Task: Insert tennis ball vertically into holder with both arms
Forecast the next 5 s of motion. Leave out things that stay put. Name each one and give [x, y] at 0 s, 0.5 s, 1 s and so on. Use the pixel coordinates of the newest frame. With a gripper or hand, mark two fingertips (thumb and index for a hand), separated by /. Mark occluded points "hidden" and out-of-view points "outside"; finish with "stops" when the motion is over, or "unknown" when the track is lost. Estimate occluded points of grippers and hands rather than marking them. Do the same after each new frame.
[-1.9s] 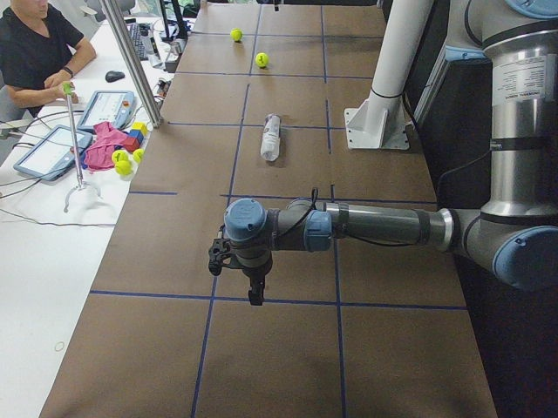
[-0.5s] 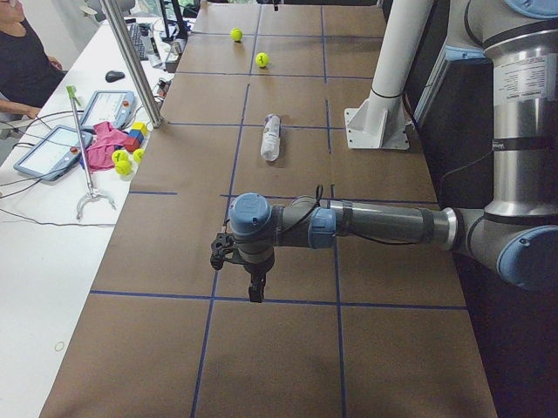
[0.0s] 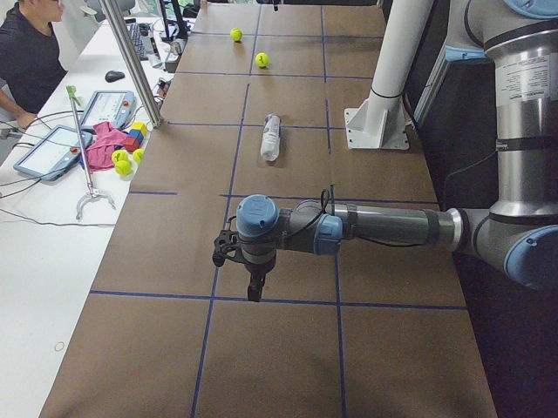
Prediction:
hand on the left: [35, 117]/[29, 127] [38, 111]/[33, 122] [42, 106]/[37, 117] [51, 99]/[53, 106] [58, 94]/[65, 98] stops
robot's left gripper: [257, 296]/[264, 265] [255, 279]/[266, 250] [246, 239]/[263, 216] [239, 178]/[259, 163] [253, 143]/[274, 134] [264, 121]/[284, 116] [267, 111]/[287, 110] [262, 111]/[282, 113] [266, 115]/[285, 119] [267, 115]/[285, 120] [265, 120]/[283, 124]

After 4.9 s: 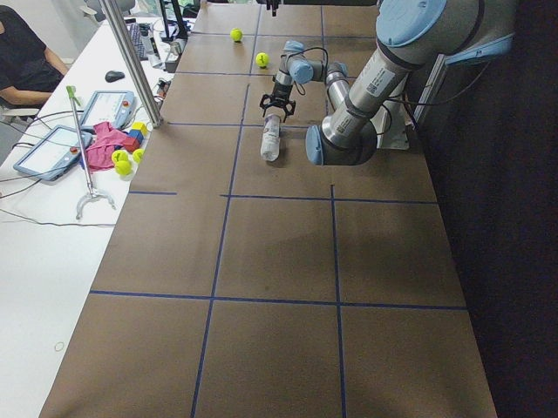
clear tennis ball can: [271, 137] [272, 137] [273, 137] [274, 132] [273, 114] [271, 100] [269, 89] [266, 78] [266, 86] [267, 97] [267, 104]
robot's left gripper: [265, 119]/[283, 123] [265, 124]/[283, 129] [265, 126]/[284, 130] [266, 127]/[282, 131] [267, 108]/[281, 112] [261, 68]/[275, 69] [261, 53]/[276, 49] [258, 58]/[272, 55] [256, 77]/[271, 73] [257, 85]/[271, 81] [257, 89]/[272, 85]
robot's right gripper: [275, 19]/[270, 13] [276, 19]/[270, 13] [276, 19]/[271, 14] [276, 20]/[271, 14] [276, 20]/[271, 14] [276, 19]/[271, 14] [276, 20]/[270, 15] [271, 19]/[266, 14] [264, 29]/[260, 23] [262, 41]/[258, 34] [264, 47]/[260, 39]

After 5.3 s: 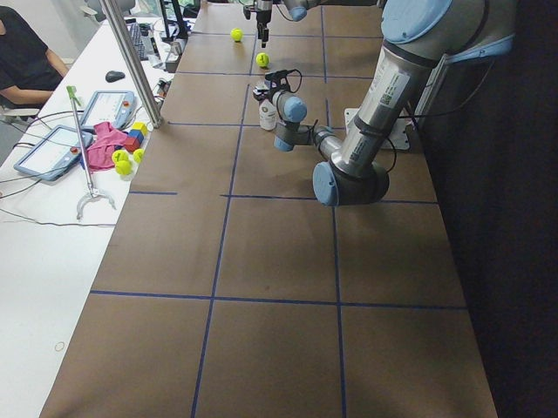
yellow tennis ball: [262, 60] [262, 60] [261, 59] [259, 54] [257, 50] [256, 50] [259, 61] [261, 67] [263, 78] [267, 107] [269, 122]
robot's right gripper: [264, 50]/[261, 42] [265, 57]/[262, 49] [265, 66]/[261, 57] [263, 69]/[260, 61] [261, 62]/[259, 56] [253, 55]/[255, 53] [257, 68]/[259, 66] [258, 79]/[260, 77] [261, 82]/[263, 79] [263, 82]/[265, 79] [260, 72]/[262, 69]

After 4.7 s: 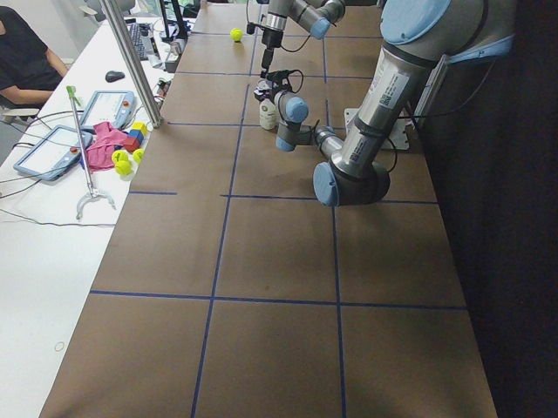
robot's right gripper: [263, 80]/[265, 77] [254, 61]/[256, 58] [239, 44]/[239, 37] [227, 33]/[229, 24] [234, 35]/[235, 25] [238, 36]/[239, 25] [239, 39]/[239, 28] [240, 41]/[240, 30] [238, 42]/[238, 30] [236, 40]/[236, 32] [227, 36]/[228, 30]

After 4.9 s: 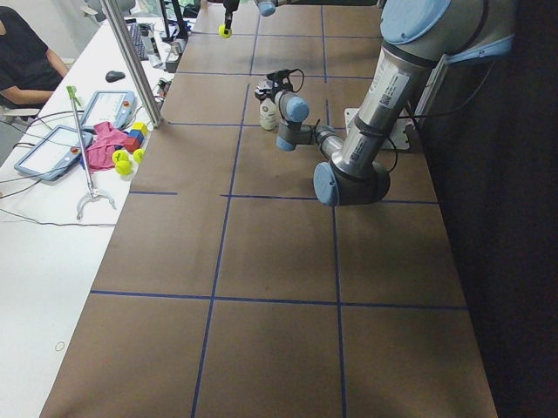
yellow tennis ball: [225, 31] [245, 41] [260, 51] [262, 64] [265, 77] [267, 89] [268, 101] [269, 110] stops
robot's left gripper: [258, 89]/[276, 84] [259, 89]/[276, 84] [259, 90]/[276, 85] [259, 90]/[276, 85] [259, 90]/[276, 85] [258, 91]/[276, 86] [258, 91]/[277, 86] [259, 95]/[278, 90] [250, 100]/[270, 91] [211, 129]/[230, 116] [177, 178]/[195, 161]
robot's right gripper: [228, 37]/[228, 30] [243, 39]/[246, 36] [260, 54]/[266, 53] [259, 65]/[268, 66] [260, 74]/[270, 74] [258, 73]/[272, 73] [246, 58]/[258, 56] [238, 35]/[247, 31] [235, 20]/[241, 14] [240, 9]/[242, 2] [246, 1]/outside

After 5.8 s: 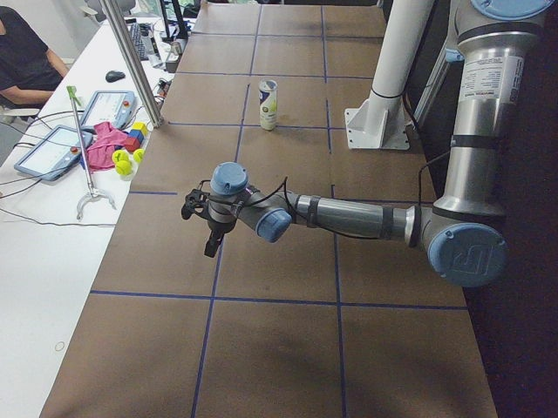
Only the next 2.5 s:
robot's left gripper: [213, 255]/[224, 231] [239, 271]/[243, 243] [240, 268]/[243, 238] [245, 291]/[248, 260] [262, 306]/[262, 275] [263, 314]/[265, 283]
robot's right gripper: [258, 3]/outside [267, 6]/outside [272, 5]/outside [274, 11]/[274, 4] [279, 9]/[280, 2] [280, 9]/[280, 3]

